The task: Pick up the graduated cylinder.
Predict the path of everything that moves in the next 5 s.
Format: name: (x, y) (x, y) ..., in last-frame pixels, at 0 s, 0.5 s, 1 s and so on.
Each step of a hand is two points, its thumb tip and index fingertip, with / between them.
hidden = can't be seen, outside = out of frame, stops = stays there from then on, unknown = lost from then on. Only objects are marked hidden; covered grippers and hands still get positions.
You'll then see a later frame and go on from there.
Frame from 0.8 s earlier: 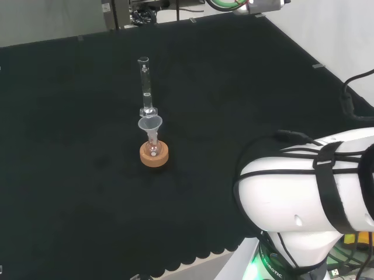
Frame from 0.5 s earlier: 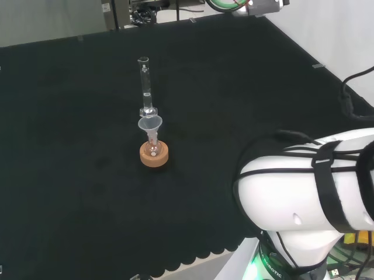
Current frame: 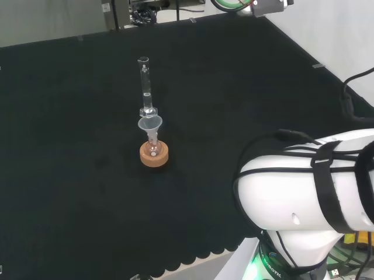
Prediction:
white and black robot hand: outside outside outside (183, 39)/(189, 19) (173, 45)/(174, 23) (167, 59)/(166, 36) (167, 80)/(165, 59) (161, 84)/(160, 61) (155, 86)/(152, 63) (149, 87)/(145, 65) (146, 90)/(141, 67)

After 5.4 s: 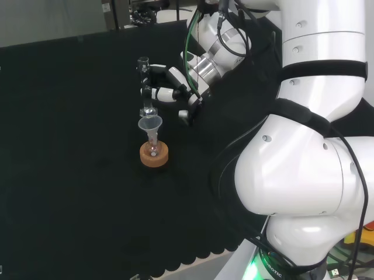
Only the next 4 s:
glass graduated cylinder: (147, 88) (147, 88) (147, 88) (147, 88) (147, 88) (148, 87) (153, 84) (163, 80) (173, 76)
white and black robot hand: (144, 92)/(138, 69) (143, 94)/(137, 72) (143, 95)/(137, 74) (143, 93)/(138, 73) (142, 91)/(137, 73) (141, 90)/(137, 76) (145, 86)/(143, 77) (155, 82)/(152, 73) (165, 78)/(162, 68)

